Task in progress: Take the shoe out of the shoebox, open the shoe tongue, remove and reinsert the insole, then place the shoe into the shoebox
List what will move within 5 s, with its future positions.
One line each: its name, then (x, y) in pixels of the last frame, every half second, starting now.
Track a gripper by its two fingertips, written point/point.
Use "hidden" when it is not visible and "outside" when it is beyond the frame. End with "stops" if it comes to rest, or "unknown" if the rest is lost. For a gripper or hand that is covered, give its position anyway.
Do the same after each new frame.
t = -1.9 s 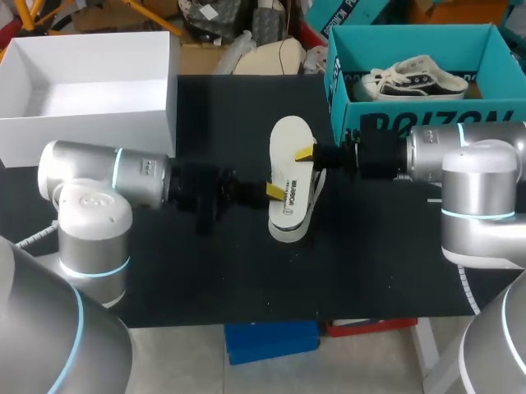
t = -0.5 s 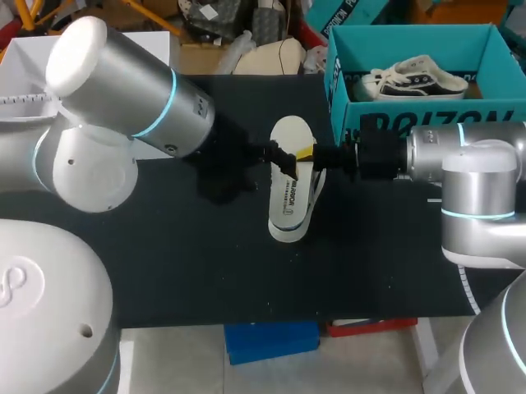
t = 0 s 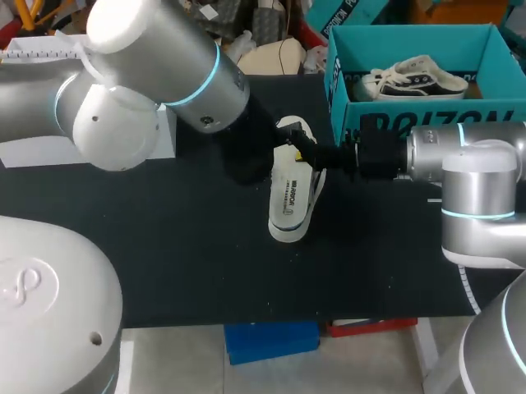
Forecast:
robot's left gripper: (313, 164)/(270, 177) (315, 165)/(267, 172) (315, 161)/(266, 166) (314, 131)/(268, 135) (313, 107)/(269, 112) (318, 94)/(275, 99) (315, 109)/(271, 113) (312, 139)/(265, 142) (311, 167)/(263, 170) (299, 169)/(255, 174) (278, 163)/(247, 177)

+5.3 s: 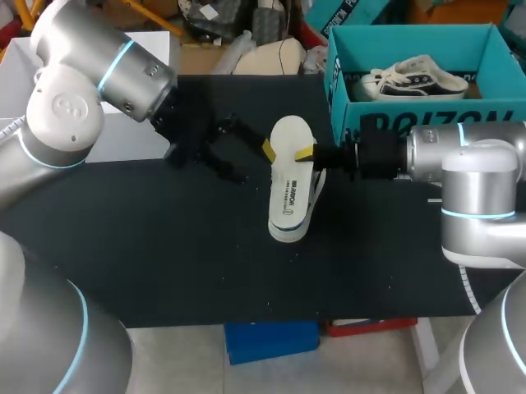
white insole: (291, 172) (291, 172) (291, 172) (291, 172) (291, 173) (292, 173) (273, 189) (264, 202) (264, 210) (262, 219) (267, 226)
robot's left gripper: (273, 161)/(249, 181) (264, 155)/(248, 183) (265, 164)/(262, 192) (286, 170)/(286, 182) (293, 170)/(293, 172) (294, 172)/(294, 174) (271, 195)/(270, 197) (262, 197)/(261, 199) (265, 210)/(264, 212) (266, 216)/(264, 218) (269, 225)/(267, 226)
robot's right gripper: (295, 158)/(295, 159) (295, 158)/(295, 159) (295, 158)/(295, 159) (295, 158)/(295, 159) (295, 157)/(296, 158) (298, 154)/(300, 160) (317, 163)/(336, 176) (324, 168)/(347, 180) (335, 197)/(364, 194) (351, 219)/(386, 209) (349, 218)/(385, 209)

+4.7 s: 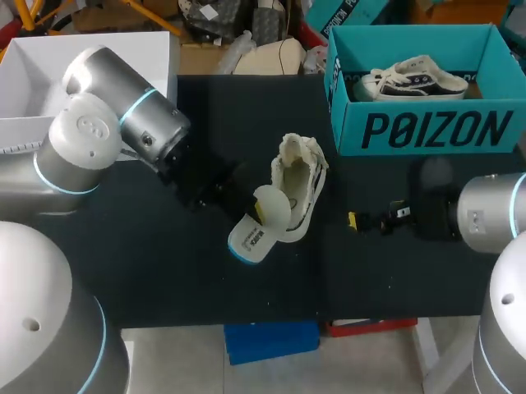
white insole: (261, 224) (270, 227) (277, 219) (287, 205) (293, 196) (296, 195) (294, 197) (296, 192) (298, 188) stops
robot's left gripper: (264, 223)/(262, 225) (272, 227)/(270, 228) (279, 220)/(277, 221) (289, 208)/(287, 209) (297, 197)/(296, 198) (301, 194)/(289, 203) (288, 212)/(286, 214) (287, 209)/(285, 211) (286, 201)/(285, 203) (293, 193)/(292, 195) (293, 199)/(291, 200)

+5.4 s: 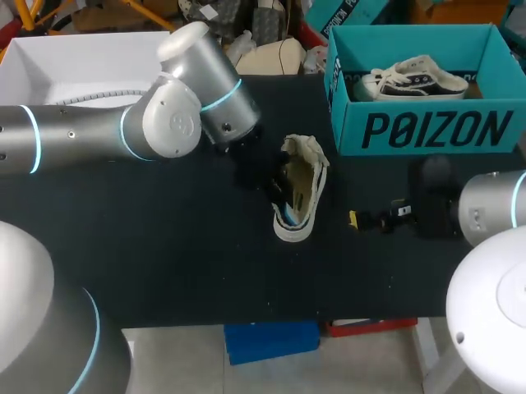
robot's left gripper: (292, 207)/(290, 208) (308, 183)/(283, 196) (289, 207)/(284, 207) (286, 213)/(286, 213) (294, 217)/(294, 217) (295, 172)/(295, 172) (289, 131)/(289, 131) (300, 127)/(300, 127) (301, 154)/(301, 154) (299, 174)/(299, 174) (301, 157)/(295, 160)

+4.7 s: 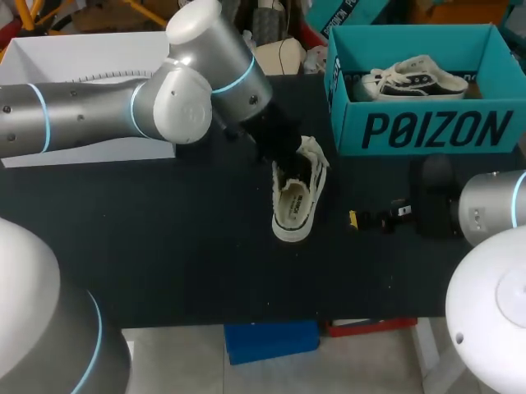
white insole: (298, 190) (298, 190) (298, 190) (298, 190) (298, 190) (298, 190) (303, 178) (297, 134) (241, 79) (147, 61) (106, 61)
black and white canvas sneaker: (299, 188) (299, 188) (299, 188) (299, 188) (299, 188) (300, 188) (304, 175) (297, 130) (238, 75) (140, 59) (98, 59)
robot's left gripper: (301, 174)/(301, 174) (294, 149)/(281, 156) (282, 158)/(269, 160) (283, 167)/(270, 167) (283, 184)/(270, 183) (287, 190)/(276, 188) (290, 178)/(289, 178) (293, 134)/(291, 134) (227, 81)/(225, 82) (128, 67)/(127, 69) (89, 75)/(89, 77)

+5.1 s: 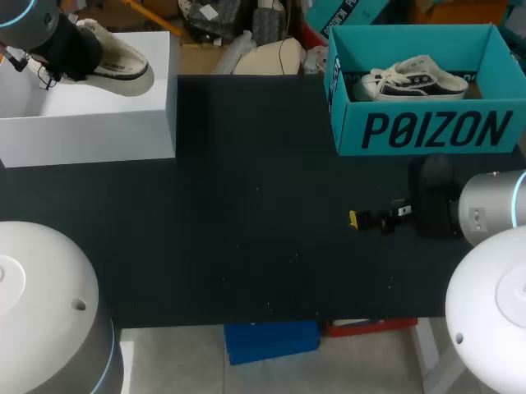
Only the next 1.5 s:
white insole: (100, 62) (84, 63) (82, 80) (81, 96)
black and white canvas sneaker: (93, 60) (78, 63) (78, 80) (78, 97)
robot's left gripper: (86, 74)/(85, 76) (72, 77)/(72, 79) (76, 92)/(76, 94) (77, 110)/(77, 112)

